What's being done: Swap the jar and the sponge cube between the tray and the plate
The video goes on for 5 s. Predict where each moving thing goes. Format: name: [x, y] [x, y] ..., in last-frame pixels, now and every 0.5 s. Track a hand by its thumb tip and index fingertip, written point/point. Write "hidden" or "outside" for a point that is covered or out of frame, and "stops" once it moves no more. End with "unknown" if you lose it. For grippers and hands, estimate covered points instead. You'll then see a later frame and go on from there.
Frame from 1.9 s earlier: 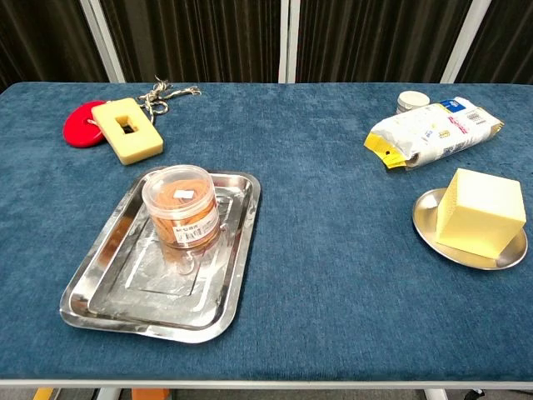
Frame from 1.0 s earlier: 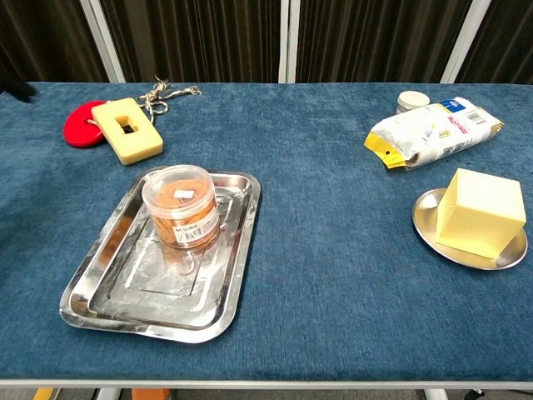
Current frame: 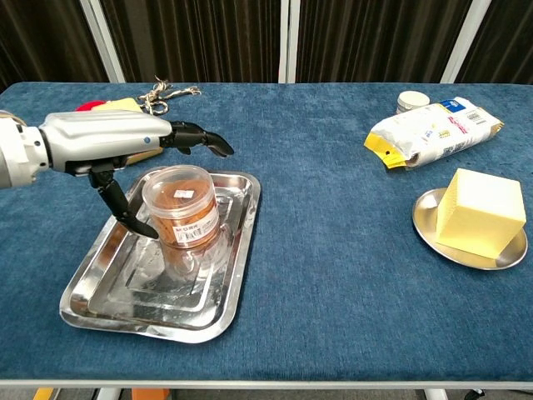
clear jar of rubber bands: [182, 207] [185, 204] [204, 191] [257, 167] [308, 167] [327, 172] [331, 169] stops
left robot hand: [158, 237]/[232, 153] [172, 239]/[242, 173] [199, 222]/[253, 170] [256, 195]/[303, 147] [312, 191]/[352, 145] [327, 193]/[369, 142] [287, 173]/[336, 109] [131, 153]/[173, 80] outside outside outside
right robot hand: outside outside outside outside outside outside outside outside outside [481, 242]/[443, 143] [481, 234]/[452, 132]

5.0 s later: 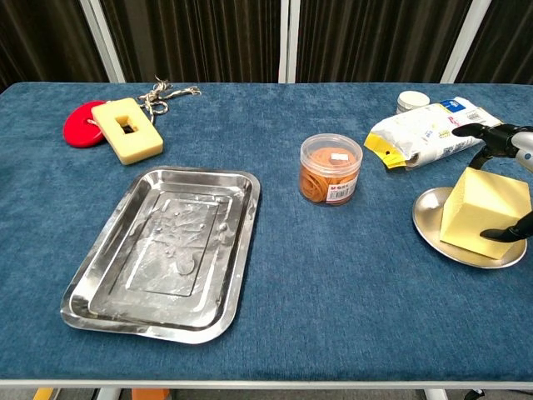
clear jar of rubber bands: [331, 169] [331, 169] [331, 169] [331, 169] [331, 169] [331, 170] [325, 162] [432, 132] [482, 193] [479, 204] [476, 211]
yellow sponge cube: [486, 213] [408, 202] [355, 232] [324, 251] stops
right robot hand: [481, 234]/[452, 132] [409, 228]/[364, 111] [362, 258]/[301, 145] [354, 230]/[292, 113] [383, 179]/[336, 75] [359, 188]/[317, 107] [335, 185]/[301, 128] [445, 161]/[406, 90] [495, 220]/[451, 154] [503, 223]/[454, 136] [508, 225]/[456, 126]

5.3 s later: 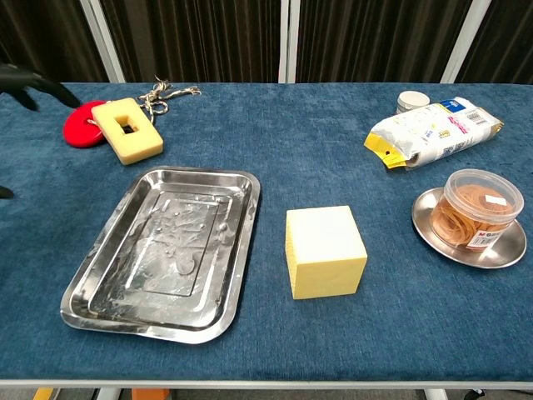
yellow sponge cube: [325, 252] [325, 252] [325, 252] [325, 252] [325, 252] [325, 252] [315, 243] [271, 198] [177, 193] [187, 210] [187, 210]
left robot hand: [13, 195]/[80, 106] [145, 251]/[219, 167] [216, 277]/[304, 199] [266, 280]/[371, 217] [291, 287]/[398, 249] [277, 277]/[381, 242] [284, 264]/[357, 238] [243, 219]/[310, 188] [153, 212]/[213, 170] [145, 221]/[227, 155] outside

